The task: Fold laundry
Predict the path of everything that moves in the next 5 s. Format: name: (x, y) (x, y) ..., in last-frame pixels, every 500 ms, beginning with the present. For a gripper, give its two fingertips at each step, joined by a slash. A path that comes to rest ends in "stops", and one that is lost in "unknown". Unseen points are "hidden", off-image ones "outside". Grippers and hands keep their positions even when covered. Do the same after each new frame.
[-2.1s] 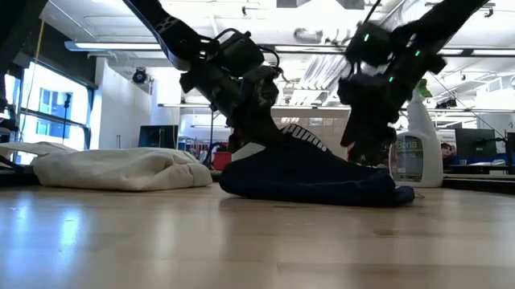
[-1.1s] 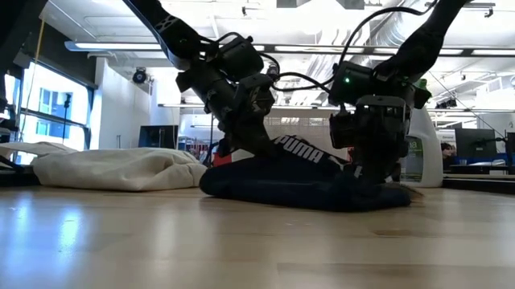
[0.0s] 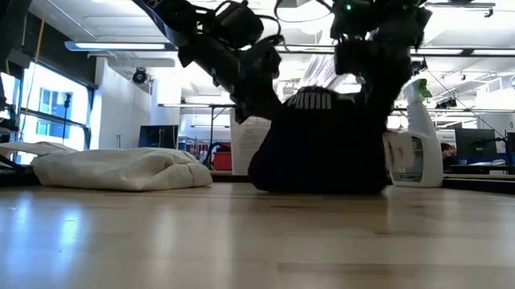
navy Puma underwear: (319, 144) (349, 158) (378, 172) (398, 181) (402, 183) (416, 184) (415, 182) (387, 179) (359, 181) (359, 181) (328, 142)
robot's left gripper: (288, 123)/(288, 122) (285, 127)/(285, 126) (281, 129)/(287, 120) (286, 126)/(292, 115) (314, 174)/(329, 156) (339, 192)/(355, 174) (335, 188)/(340, 184) (301, 167)/(301, 167) (257, 179)/(264, 171) (264, 195)/(274, 188) (278, 152)/(278, 151)
robot's right gripper: (372, 124)/(372, 124) (384, 115)/(384, 115) (408, 136)/(408, 136) (445, 156)/(454, 165) (371, 130)/(374, 141) (361, 175)/(345, 179) (392, 188)/(386, 191) (353, 151)/(345, 162) (330, 167)/(321, 173) (323, 189)/(315, 193) (340, 156)/(340, 157)

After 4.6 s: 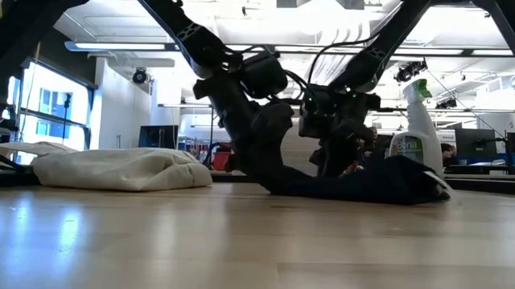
navy Puma underwear: (359, 181) (320, 132) (320, 140) (327, 160) (330, 162) (339, 165) (348, 167) (357, 170) (332, 169) stops
robot's left gripper: (272, 197)/(280, 192) (273, 129)/(273, 129) (260, 127)/(260, 127) (271, 130)/(271, 130) (263, 127)/(266, 120) (304, 150)/(305, 147) (327, 173)/(327, 173) (315, 158)/(315, 158) (293, 98)/(293, 98) (280, 168)/(280, 168) (268, 104)/(268, 104)
robot's right gripper: (328, 191)/(323, 194) (330, 135)/(330, 135) (329, 133)/(329, 133) (338, 143)/(338, 144) (347, 150)/(347, 150) (336, 122)/(336, 123) (335, 115)/(335, 116) (361, 161)/(361, 161) (338, 153)/(338, 154) (342, 145)/(344, 159) (327, 121)/(326, 140)

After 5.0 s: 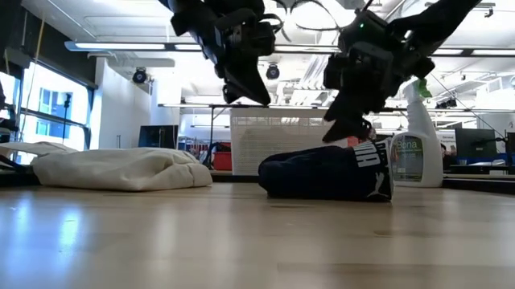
navy Puma underwear: (328, 172) (332, 171) (336, 170) (342, 170) (352, 173) (358, 174) (363, 173) (356, 169) (330, 176) (330, 176) (307, 159)
robot's left gripper: (268, 104)/(268, 104) (254, 158)/(256, 151) (270, 196)/(275, 190) (272, 158)/(272, 158) (270, 158)/(270, 157) (294, 184)/(299, 174) (303, 173)/(303, 172) (276, 174)/(276, 174) (235, 161)/(236, 152) (217, 101)/(217, 87) (154, 105)/(149, 92)
robot's right gripper: (327, 121)/(326, 140) (364, 117)/(364, 144) (375, 157)/(383, 176) (401, 144)/(401, 147) (402, 151)/(402, 152) (411, 149)/(414, 168) (401, 158)/(401, 159) (426, 164)/(426, 165) (406, 137)/(407, 152) (335, 113)/(336, 141) (330, 198)/(328, 205)

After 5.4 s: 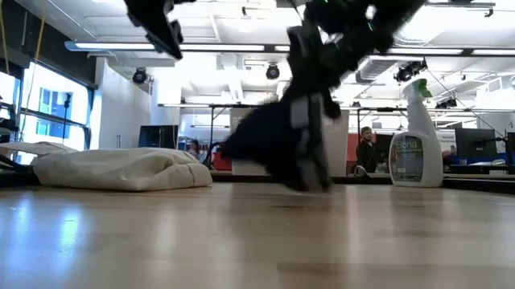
navy Puma underwear: (282, 141) (277, 78) (301, 101) hidden hidden hidden hidden hidden hidden hidden hidden
robot's left gripper: (179, 62)/(175, 54) (207, 25)/(207, 18) (210, 32)/(213, 27) (206, 37)/(210, 32) (205, 38)/(209, 32) (203, 17)/(206, 9) outside outside outside outside outside
robot's right gripper: (280, 113)/(281, 116) (290, 46)/(290, 46) (300, 104)/(301, 105) (300, 108)/(308, 115) (290, 122)/(295, 124) (298, 118)/(299, 118) (308, 81)/(309, 82) (328, 41)/(328, 41) outside outside outside

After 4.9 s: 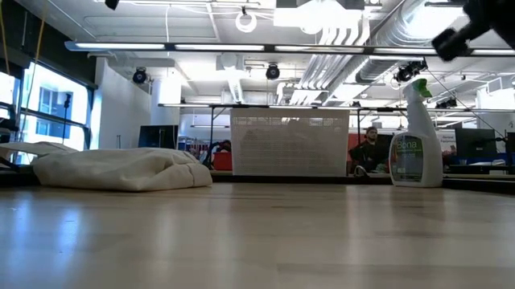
robot's left gripper: outside outside outside (137, 15)/(136, 4) (137, 11)/(133, 0) (138, 66)/(134, 58) (135, 74)/(129, 67) stops
robot's right gripper: outside (418, 65)/(418, 65) (402, 89)/(402, 89) (402, 90)/(402, 90) (402, 90)/(402, 90) (402, 90)/(402, 90) (402, 90)/(402, 90) (402, 90)/(402, 90) (400, 78)/(400, 78) (405, 87)/(405, 87) (405, 87)/(405, 87)

